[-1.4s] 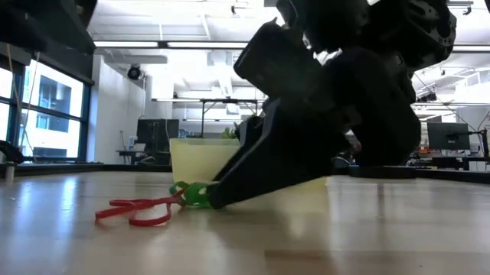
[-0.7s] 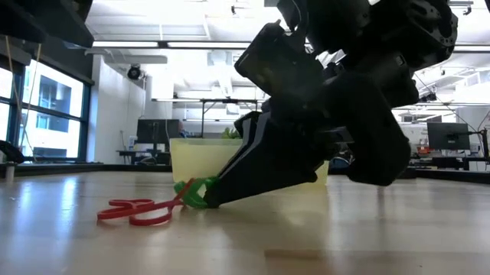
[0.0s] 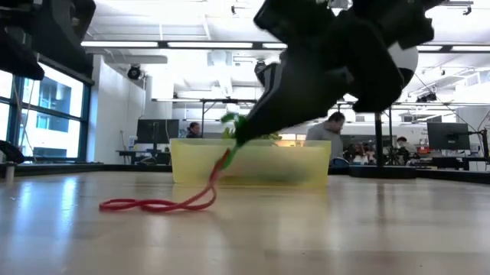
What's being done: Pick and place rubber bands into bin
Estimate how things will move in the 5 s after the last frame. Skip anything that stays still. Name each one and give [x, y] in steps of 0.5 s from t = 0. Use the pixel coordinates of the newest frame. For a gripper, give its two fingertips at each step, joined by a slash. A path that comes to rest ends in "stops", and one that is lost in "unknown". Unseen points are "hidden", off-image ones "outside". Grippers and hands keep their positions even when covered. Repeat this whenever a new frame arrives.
green rubber band: [233, 137] [246, 131] [259, 125] [267, 131] [269, 141] hidden hidden hidden hidden hidden hidden
red rubber band: [173, 196] [168, 197] [163, 199] [162, 199] [162, 199] [162, 199] [162, 199] [162, 199] [162, 199] [162, 199] [167, 193]
robot's left gripper: [87, 52]/[41, 54] [90, 72]/[45, 79] [102, 64]/[64, 72] [106, 56]/[68, 64] [124, 78]/[90, 86] [178, 120]/[145, 130] [191, 127]/[165, 137] [210, 143]/[177, 159] [219, 171]/[181, 182] [210, 189]/[178, 190] [202, 190]/[193, 191]
robot's right gripper: [237, 141]/[237, 141] [253, 86]/[253, 85] [261, 101]/[261, 101] [273, 133]/[273, 133] [272, 133]/[274, 133] [265, 118]/[261, 117] [287, 73]/[273, 80] outside/[298, 4] outside outside outside

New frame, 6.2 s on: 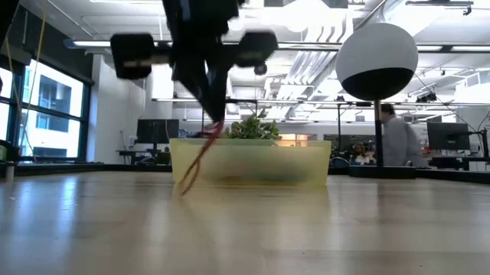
red rubber band: [201, 155] [225, 70] [249, 91] [250, 109] [251, 126] hidden hidden hidden hidden hidden hidden
robot's left gripper: [215, 113]/[215, 113] [233, 41]/[233, 41] [250, 67]/[250, 67] [246, 102]/[246, 102] [252, 104]/[252, 104] [256, 100]/[249, 104] [256, 64]/[247, 67] [205, 34]/[199, 37] [162, 28]/[151, 32] [139, 39]/[126, 43] [123, 49]/[106, 54]
robot's right gripper: outside outside outside outside outside outside/[359, 7] outside [326, 23]/[322, 32] [340, 60]/[334, 67] [355, 72]/[347, 80] [368, 62]/[358, 69]

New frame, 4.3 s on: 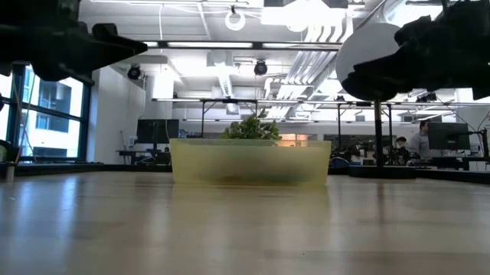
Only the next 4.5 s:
robot's left gripper: [146, 38]/[134, 41] [130, 47]/[115, 52] [121, 40]/[104, 45] [117, 37]/[98, 42] [117, 37]/[98, 43] [118, 39]/[97, 42] [123, 45]/[106, 40] stops
robot's right gripper: [351, 67]/[344, 74] [362, 68]/[352, 75] [373, 58]/[365, 64] [386, 62]/[378, 68] stops

